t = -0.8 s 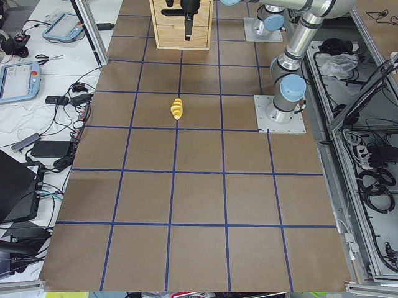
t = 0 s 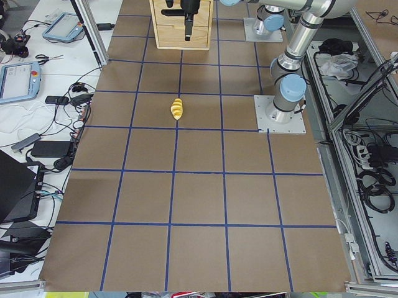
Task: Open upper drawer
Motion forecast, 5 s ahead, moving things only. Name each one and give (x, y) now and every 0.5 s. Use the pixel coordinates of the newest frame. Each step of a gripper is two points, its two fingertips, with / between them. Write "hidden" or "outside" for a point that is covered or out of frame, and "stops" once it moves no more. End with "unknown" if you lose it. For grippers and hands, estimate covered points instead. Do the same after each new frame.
black robot gripper: (187, 40)/(188, 36) (185, 36)/(186, 32) (183, 32)/(185, 29) (181, 28)/(183, 25) (180, 27)/(183, 25) (180, 27)/(183, 25) (180, 28)/(183, 26) (180, 29)/(183, 27) (180, 29)/(183, 27) (180, 31)/(182, 29) (179, 32)/(180, 31)

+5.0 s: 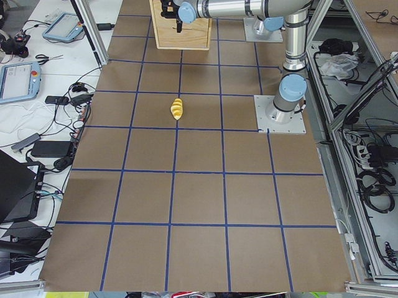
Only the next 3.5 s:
wooden drawer with black handle: (182, 7) (182, 10) (182, 13) (182, 15) stops
black robot gripper: (178, 32)/(180, 31) (177, 36)/(179, 35) (177, 39)/(178, 38) (177, 40)/(178, 39) (177, 41)/(179, 40) (179, 41)/(180, 39) stops

